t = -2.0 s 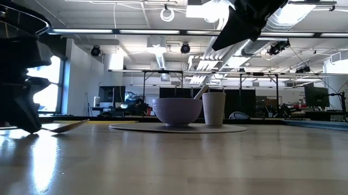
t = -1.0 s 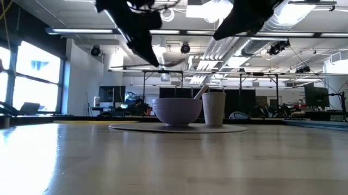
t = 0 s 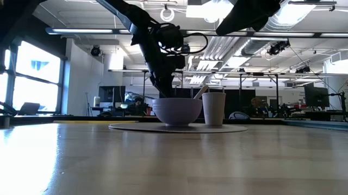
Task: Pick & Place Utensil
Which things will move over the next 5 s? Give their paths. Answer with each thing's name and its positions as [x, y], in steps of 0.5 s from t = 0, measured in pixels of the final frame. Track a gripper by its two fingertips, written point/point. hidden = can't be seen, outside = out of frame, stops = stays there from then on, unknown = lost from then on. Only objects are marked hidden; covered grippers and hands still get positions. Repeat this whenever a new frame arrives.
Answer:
yellow wrapped straw: [95, 122] [95, 122] [95, 122] [95, 122] [95, 122] [94, 122] [92, 119] [90, 116] [94, 101] [83, 75] [87, 62]
robot's left gripper: [173, 95]/[174, 95] [169, 78]/[170, 78] [117, 48]/[119, 48] [107, 89]/[110, 89] [108, 113]/[113, 114] [106, 120]/[112, 121] [106, 121]/[110, 121] [107, 120]/[108, 120] [104, 100]/[105, 100] [99, 69]/[99, 69] [101, 47]/[101, 47]
robot's right gripper: [217, 34]/[217, 34] [217, 34]/[217, 34] [217, 33]/[217, 33] [212, 29]/[213, 29] [212, 28]/[213, 30] [212, 28]/[213, 30] [212, 28]/[213, 30] [212, 28]/[213, 30] [212, 28]/[213, 30] [203, 34]/[204, 36] [152, 33]/[155, 36]

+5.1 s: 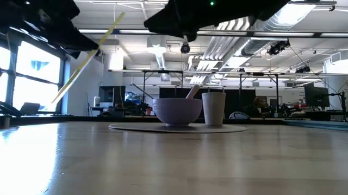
yellow wrapped straw: [88, 60] [89, 57] [90, 57] [94, 59] [98, 60] [142, 45] [209, 29] [213, 61] [212, 81] [214, 86] [214, 86]
robot's left gripper: [98, 41]/[98, 41] [94, 36]/[94, 36] [95, 38]/[95, 38] [95, 38]/[95, 38] [97, 39]/[94, 36] [86, 30]/[70, 16] [86, 32]/[70, 18] stops
robot's right gripper: [145, 25]/[149, 29] [104, 16]/[113, 25] [98, 22]/[105, 29] [100, 10]/[107, 18] [104, 15]/[104, 15] outside outside [206, 32]/[206, 32] [206, 48]/[209, 48] [218, 17]/[228, 21] [225, 11]/[229, 17]

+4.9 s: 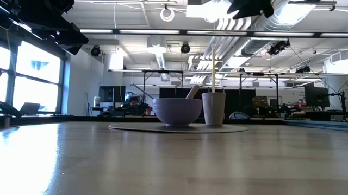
robot's left gripper: [86, 33]/[70, 19] [86, 33]/[70, 19] [85, 34]/[70, 21] [86, 11]/outside [92, 28]/[82, 18] [94, 54]/[89, 46] [94, 56]/[87, 48] [94, 48]/[87, 39] [91, 32]/[84, 22] [84, 48]/[72, 36] [85, 49]/[73, 36]
robot's right gripper: [226, 14]/[232, 19] outside [256, 1]/[252, 12] outside/[269, 6] [281, 9]/[272, 19] [280, 20]/[272, 28] [275, 43]/[269, 50] stops

